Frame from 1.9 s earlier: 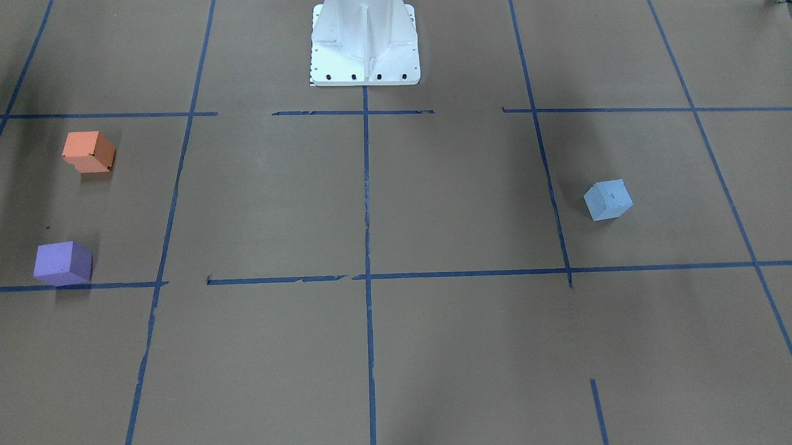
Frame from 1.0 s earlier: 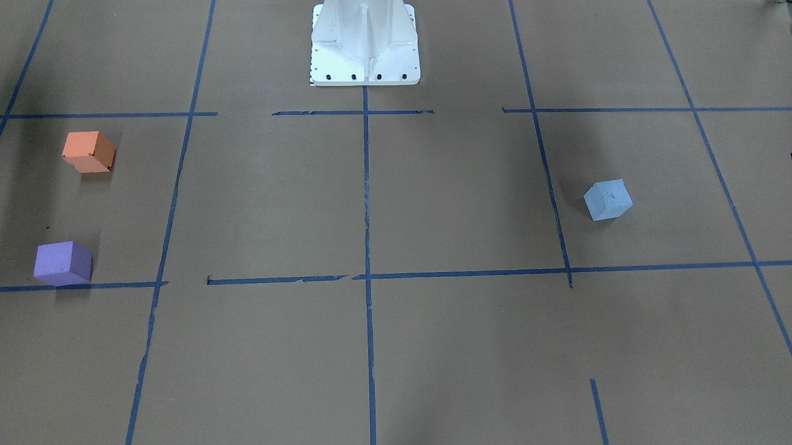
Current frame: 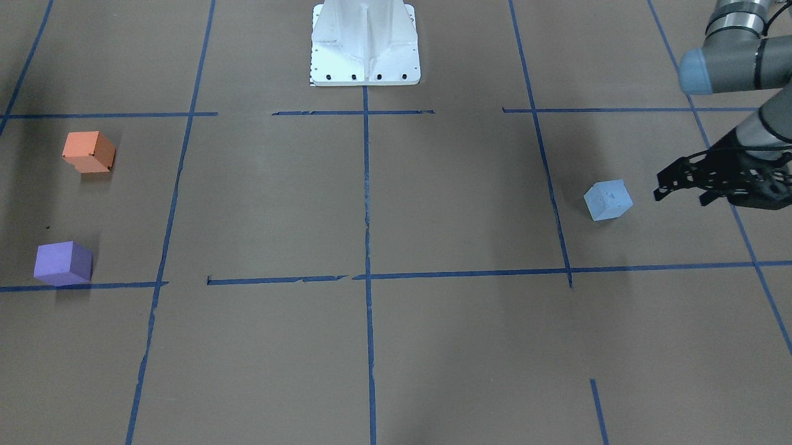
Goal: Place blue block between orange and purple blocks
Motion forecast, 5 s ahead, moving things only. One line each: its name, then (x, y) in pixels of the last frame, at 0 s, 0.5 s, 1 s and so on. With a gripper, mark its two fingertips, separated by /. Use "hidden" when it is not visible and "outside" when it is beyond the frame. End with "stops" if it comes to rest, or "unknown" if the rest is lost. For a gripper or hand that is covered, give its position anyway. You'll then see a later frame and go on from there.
light blue block: (608, 200) (602, 201) (573, 202) (544, 204) (485, 203) (389, 199) (368, 198) (363, 199) stops
robot's left gripper: (668, 203)/(627, 201) (631, 203)/(592, 205) (622, 201)/(590, 203) (588, 204)/(566, 206) (480, 203)/(456, 203) (387, 196)/(365, 196) (389, 199)/(347, 200) (491, 188)/(442, 186) (667, 184)/(613, 177) (749, 174)/(695, 165) (752, 174)/(698, 165)
robot's right gripper: outside outside outside outside outside outside outside outside (10, 173)/outside (222, 179)/(168, 187) (361, 181)/(314, 183)

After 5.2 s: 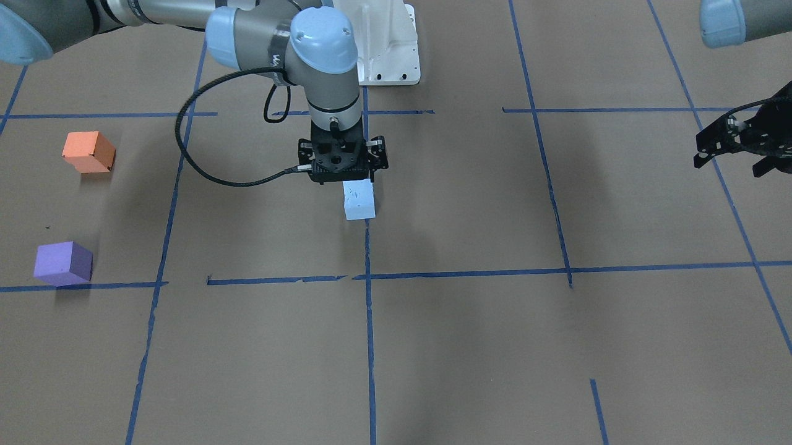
light blue block: (359, 199) (359, 199) (359, 199) (304, 210) (237, 224) (183, 222) (136, 211) (89, 200) (77, 197) (85, 197) (87, 197)
robot's left gripper: (752, 173)/(698, 164) (752, 172)/(697, 164) (752, 172)/(697, 164) (752, 172)/(697, 163) (752, 172)/(698, 163) (753, 172)/(698, 164) (753, 173)/(698, 164) (752, 173)/(698, 164) (752, 173)/(698, 164) (769, 176)/(713, 166) outside
robot's right gripper: (377, 184)/(331, 186) (381, 195)/(338, 197) (379, 201)/(338, 203) (360, 214)/(335, 214) (266, 228)/(240, 229) (152, 224)/(124, 226) (103, 206)/(76, 206) (90, 197)/(57, 198) (71, 197)/(20, 200) outside outside

